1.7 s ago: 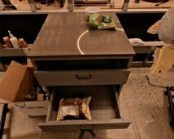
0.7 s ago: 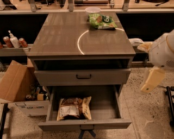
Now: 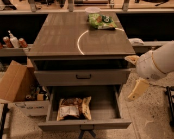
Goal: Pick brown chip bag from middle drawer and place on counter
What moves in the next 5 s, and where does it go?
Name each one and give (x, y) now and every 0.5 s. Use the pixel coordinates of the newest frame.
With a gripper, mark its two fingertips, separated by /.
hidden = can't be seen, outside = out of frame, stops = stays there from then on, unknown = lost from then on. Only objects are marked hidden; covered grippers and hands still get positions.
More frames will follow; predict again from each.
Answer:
robot gripper: (125, 58)/(127, 100) (121, 62)/(123, 102) (114, 69)/(115, 106) (103, 78)/(106, 110) (97, 83)/(100, 113) (92, 87)/(95, 115) (86, 92)/(88, 119) (83, 94)/(84, 120) (83, 93)/(82, 118) (83, 91)/(80, 115) (82, 90)/(78, 113)

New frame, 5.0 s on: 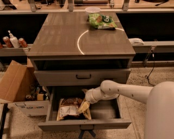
brown chip bag: (74, 109) (74, 109) (74, 108) (74, 108) (75, 106) (76, 105) (78, 104) (81, 101) (86, 97) (90, 95) (91, 92)
robot gripper: (82, 90)/(78, 113) (81, 90)/(76, 112) (79, 94)/(74, 110) (76, 97)/(73, 108) (76, 99)/(73, 106) (76, 99)/(75, 104) (79, 98)/(77, 103) (82, 96)/(81, 101) (88, 93)/(87, 98) (91, 90)/(90, 96) (93, 87)/(92, 93)

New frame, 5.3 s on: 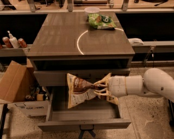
brown chip bag: (92, 90) (94, 83) (96, 78) (99, 63) (99, 52) (96, 43) (93, 34) (89, 32) (86, 31) (84, 31) (84, 32)
robot gripper: (94, 85)/(94, 92) (99, 77)/(99, 85) (101, 71)/(101, 80) (104, 55)/(104, 63) (104, 44)/(102, 52) (102, 35)/(99, 42) (100, 26)/(97, 33) (95, 24)/(92, 30) (92, 23)/(89, 29) (90, 22)/(86, 31) (89, 19)/(83, 39)

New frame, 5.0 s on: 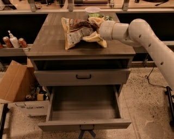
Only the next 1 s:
robot gripper: (89, 19)/(83, 39) (97, 13)/(85, 45) (100, 12)/(86, 45)

